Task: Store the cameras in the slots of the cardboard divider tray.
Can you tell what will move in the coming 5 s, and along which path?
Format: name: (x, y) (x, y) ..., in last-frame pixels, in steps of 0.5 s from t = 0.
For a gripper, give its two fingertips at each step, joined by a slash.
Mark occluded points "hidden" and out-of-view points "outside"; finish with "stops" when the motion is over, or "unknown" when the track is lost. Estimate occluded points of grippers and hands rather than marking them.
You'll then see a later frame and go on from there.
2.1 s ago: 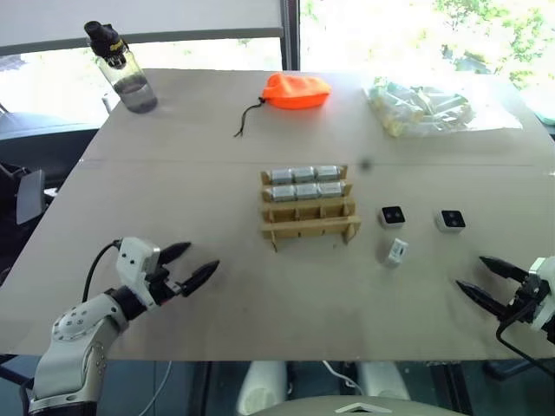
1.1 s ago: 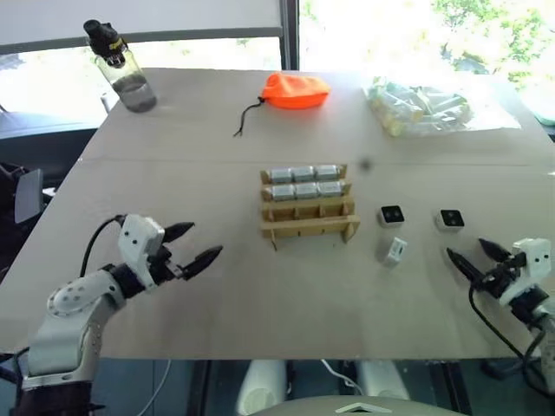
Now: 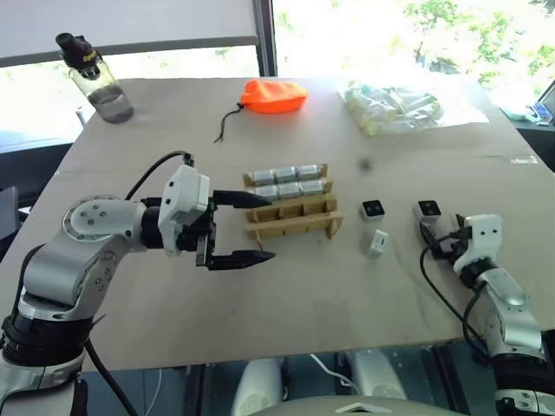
small silver camera with black face: (428, 211) (426, 210) (431, 209) (424, 197) (346, 176) (307, 194) (304, 195) (300, 196) (285, 190) (277, 186) (280, 205)
small silver camera with label: (377, 243) (380, 244) (387, 246) (389, 246) (390, 247) stops
small silver camera with black face: (372, 211) (374, 211) (381, 212) (383, 212) (383, 212) hidden hidden hidden (392, 215) stops
left gripper: (272, 203)/(277, 255) (269, 204)/(274, 255) (267, 200)/(273, 250) (270, 186)/(280, 231) (286, 159)/(301, 189) (297, 171)/(307, 200) (299, 184)/(305, 203) (296, 185)/(299, 199) (280, 181)/(284, 195) (272, 179)/(277, 192) (273, 194)/(275, 210)
right gripper: (419, 221)/(456, 214) (410, 218)/(446, 210) (410, 211)/(442, 204) (411, 202)/(433, 191) (339, 189)/(342, 161) (302, 201)/(296, 180) (301, 203)/(294, 178) (315, 217)/(309, 173) (380, 247)/(389, 205) (455, 310)/(463, 268) (462, 305)/(470, 262)

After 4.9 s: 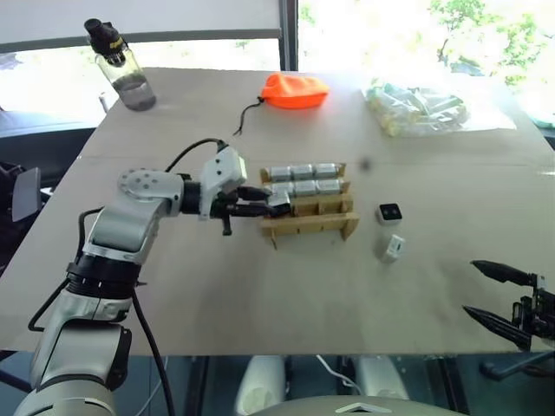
small silver camera with label: (394, 248) (394, 248) (393, 248) (392, 247) (395, 248) (395, 247) (389, 240) (359, 211) (312, 201) (301, 204) (302, 207)
left gripper: (272, 193)/(275, 210) (275, 196)/(276, 212) (278, 196)/(278, 223) (274, 187)/(272, 229) (256, 208)/(260, 254) (257, 205)/(263, 250) (259, 206)/(264, 257) (254, 207)/(259, 256) (234, 209)/(247, 254) (219, 209)/(236, 255) (219, 207)/(237, 253)
right gripper: (462, 306)/(470, 262) (459, 303)/(469, 261) (456, 304)/(467, 260) (430, 288)/(450, 252) (381, 243)/(421, 234) (369, 242)/(408, 238) (378, 239)/(400, 236) (350, 215)/(366, 202) (312, 210)/(310, 189) (300, 211)/(297, 192) (297, 219)/(294, 198)

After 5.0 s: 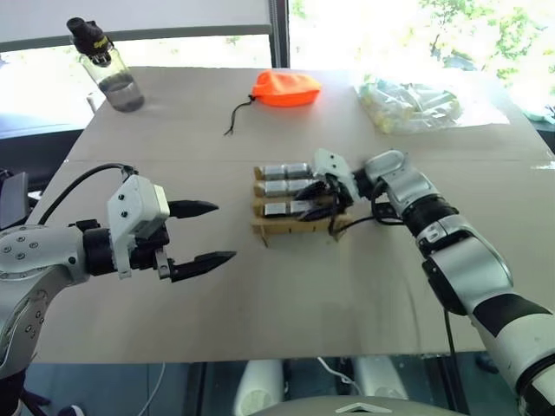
small silver camera with black face: (384, 212) (387, 212) (382, 212) (381, 211) (381, 209) (377, 206) (370, 189) (351, 192) (336, 196) (334, 198) (335, 193)
left gripper: (219, 207)/(237, 253) (229, 201)/(245, 248) (253, 195)/(264, 243) (259, 196)/(268, 243) (257, 195)/(266, 241) (264, 189)/(274, 234) (306, 166)/(317, 201) (326, 169)/(334, 196) (334, 183)/(337, 205) (333, 190)/(333, 201) (331, 183)/(334, 196)
right gripper: (297, 219)/(294, 198) (331, 203)/(336, 165) (367, 222)/(398, 210) (370, 220)/(405, 214) (362, 212)/(396, 205) (363, 208)/(386, 198) (358, 198)/(372, 177) (343, 201)/(346, 175) (331, 203)/(329, 178) (330, 210)/(326, 183) (367, 234)/(379, 195)

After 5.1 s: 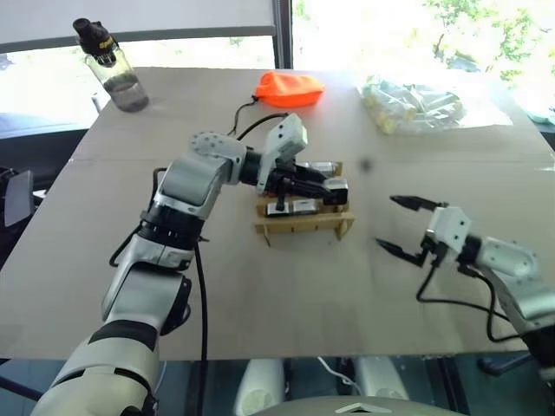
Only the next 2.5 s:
small silver camera with black face: (336, 192) (330, 193) (330, 194) (332, 201) stops
left gripper: (330, 181)/(334, 195) (324, 186)/(329, 204) (325, 186)/(331, 205) (326, 190)/(329, 205) (296, 178)/(306, 205) (274, 168)/(289, 203)
right gripper: (375, 238)/(389, 198) (399, 291)/(416, 253) (403, 294)/(423, 256) (401, 289)/(421, 252) (403, 287)/(425, 253) (405, 286)/(428, 252)

